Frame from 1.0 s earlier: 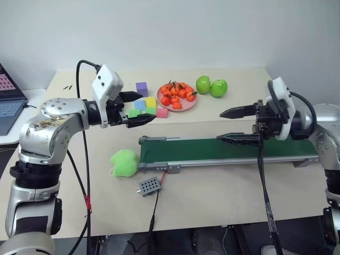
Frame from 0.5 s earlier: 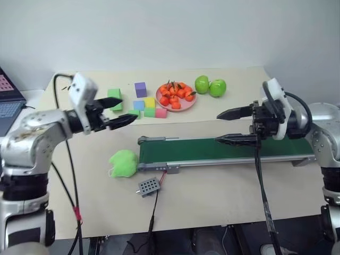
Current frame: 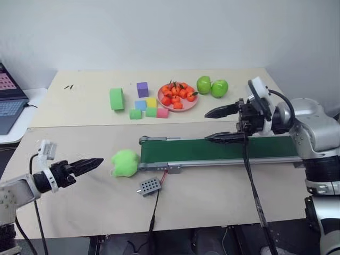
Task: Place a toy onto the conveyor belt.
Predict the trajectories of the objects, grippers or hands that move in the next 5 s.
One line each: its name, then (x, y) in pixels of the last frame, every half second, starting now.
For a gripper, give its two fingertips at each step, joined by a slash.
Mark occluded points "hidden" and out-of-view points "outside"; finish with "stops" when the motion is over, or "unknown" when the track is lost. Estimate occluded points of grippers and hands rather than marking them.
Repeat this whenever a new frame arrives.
green plush toy: (125, 163) (125, 163) (125, 163) (125, 163) (120, 146) (115, 129) (132, 128) (146, 136) (151, 121) (150, 124) (154, 135)
left gripper: (100, 162)/(104, 159) (106, 166)/(110, 160) (113, 170)/(117, 161) (120, 171)/(125, 160) (117, 154)/(121, 146) (115, 136)/(118, 132) (129, 133)/(132, 133) (139, 137)/(141, 141) (142, 116)/(143, 121) (143, 118)/(144, 123) (148, 130)/(149, 135)
right gripper: (205, 116)/(204, 138) (207, 116)/(207, 138) (209, 116)/(210, 138) (212, 116)/(212, 139) (213, 116)/(213, 139) (213, 116)/(213, 139) (214, 115)/(213, 138) stops

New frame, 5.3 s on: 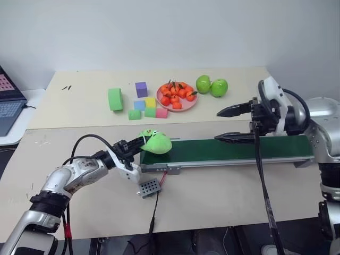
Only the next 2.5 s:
green plush toy: (156, 142) (165, 149) (188, 151) (219, 149) (251, 148) (283, 147)
left gripper: (150, 137)/(151, 141) (146, 129)/(148, 147) (143, 119)/(151, 140) (149, 114)/(160, 133) (153, 106)/(164, 125) (156, 97)/(169, 116)
right gripper: (216, 115)/(214, 138) (219, 115)/(216, 138) (220, 116)/(217, 138) (223, 115)/(220, 138) (223, 114)/(219, 136) (223, 112)/(219, 135)

